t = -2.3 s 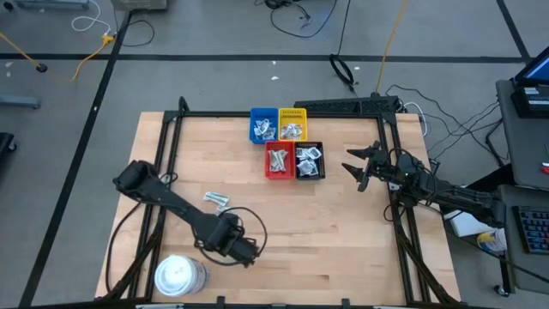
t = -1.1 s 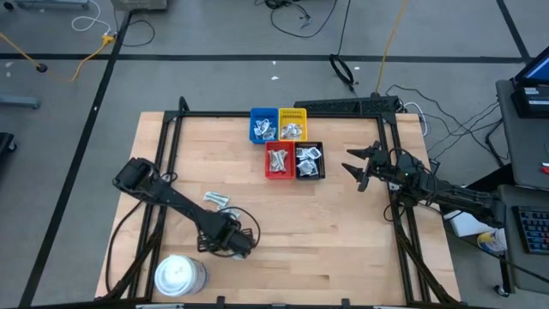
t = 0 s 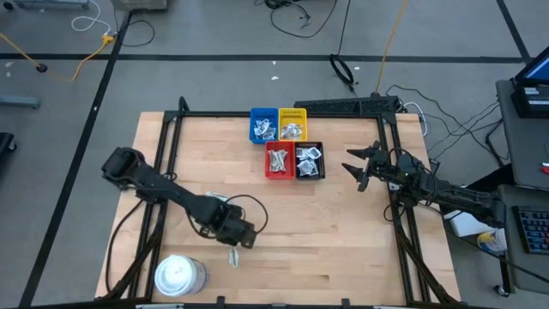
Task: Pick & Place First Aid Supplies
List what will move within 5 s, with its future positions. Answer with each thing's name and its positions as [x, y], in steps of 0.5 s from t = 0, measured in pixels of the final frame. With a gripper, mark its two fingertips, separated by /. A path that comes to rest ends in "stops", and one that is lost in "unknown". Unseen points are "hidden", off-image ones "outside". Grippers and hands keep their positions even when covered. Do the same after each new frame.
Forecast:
wrapped adhesive bandage: [233, 256] [225, 247] [224, 239] [239, 215] [246, 187] [245, 161] [270, 155] [277, 160] stops
robot's left gripper: [235, 242]/[235, 242] [222, 230]/[222, 230] [224, 224]/[224, 224] [241, 202]/[242, 203] [246, 165]/[246, 165] [245, 152]/[245, 152] [270, 145]/[270, 145] [277, 149]/[277, 149] [279, 148]/[284, 150] [266, 147]/[276, 150] [259, 145]/[268, 148]

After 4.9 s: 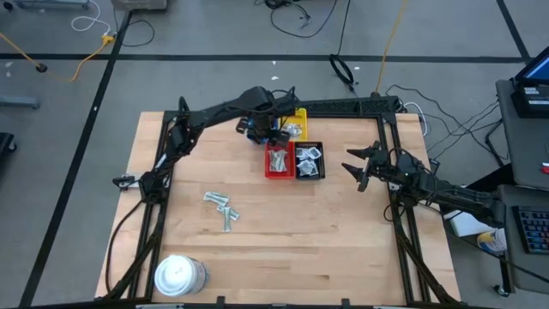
wrapped adhesive bandage: [226, 220] [226, 220] [226, 220] [226, 220] [226, 220] [226, 220] [225, 220] [224, 220] [226, 214] [238, 195] [257, 174]
robot's left gripper: [259, 143]/[267, 146] [256, 163]/[266, 165] [233, 187]/[246, 191] [217, 206]/[231, 209] [216, 216]/[230, 219] [219, 219]/[232, 222] [221, 221]/[228, 222] [225, 221]/[225, 221] [227, 218]/[227, 218] [237, 194]/[237, 194] [260, 173]/[260, 173]

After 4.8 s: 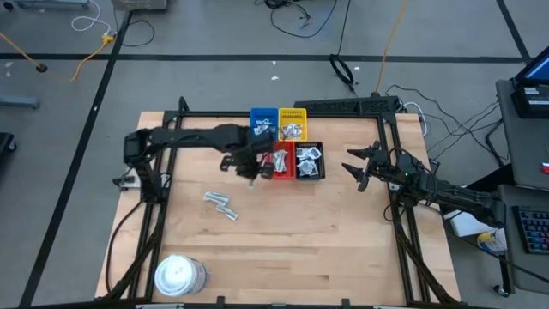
wrapped adhesive bandage: [252, 178] [263, 169] [274, 160] stops
robot's left gripper: [252, 180]/[252, 180] [271, 161]/[271, 161] [278, 159]/[278, 159] [277, 159]/[282, 160] [273, 160]/[286, 161] [264, 156]/[278, 157] [251, 172]/[265, 174] [228, 199]/[243, 198] [220, 213]/[235, 210] [221, 213]/[235, 210] [225, 221]/[234, 219]

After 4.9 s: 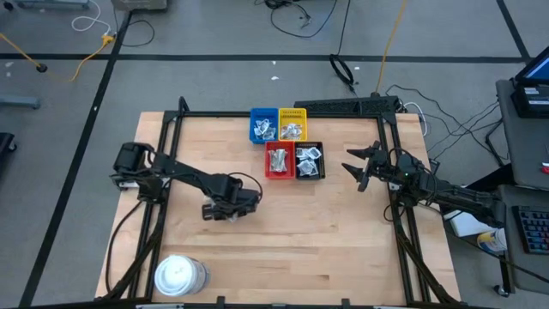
wrapped adhesive bandage: [226, 213] hidden hidden hidden hidden hidden [274, 160] [274, 160] [274, 160] [274, 160] hidden
robot's left gripper: [224, 219]/[236, 216] [230, 226]/[231, 226] [228, 225]/[228, 225] [219, 221]/[219, 221] [238, 193]/[238, 193] [268, 167]/[268, 167] [273, 163]/[273, 163] [272, 164]/[275, 164] [268, 163]/[281, 165] [267, 160]/[281, 162] [264, 170]/[273, 179]

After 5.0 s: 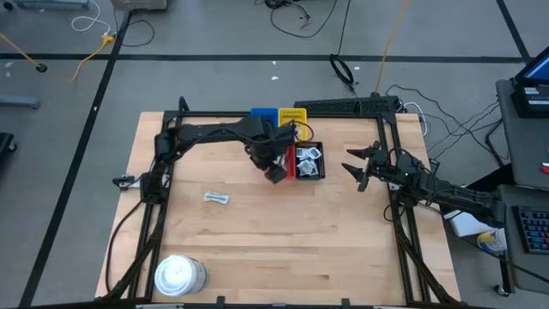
robot's left gripper: [264, 170]/[273, 179] [235, 181]/[240, 193] [216, 187]/[219, 200] [219, 195]/[222, 207] [218, 197]/[220, 205] [219, 200]/[219, 200] [217, 195]/[217, 195] [216, 194]/[218, 202] [218, 196]/[219, 208] [218, 202]/[219, 202] [216, 193]/[216, 194]

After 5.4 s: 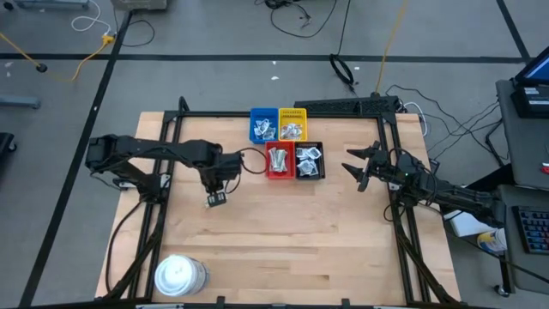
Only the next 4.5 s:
robot's left gripper: [216, 190]/[216, 190] [241, 173]/[241, 173] [271, 159]/[271, 159] [278, 155]/[278, 155] [277, 152]/[283, 155] [275, 155]/[283, 162] [271, 157]/[276, 167] [258, 164]/[263, 175] [231, 177]/[235, 188] [216, 188]/[220, 199]

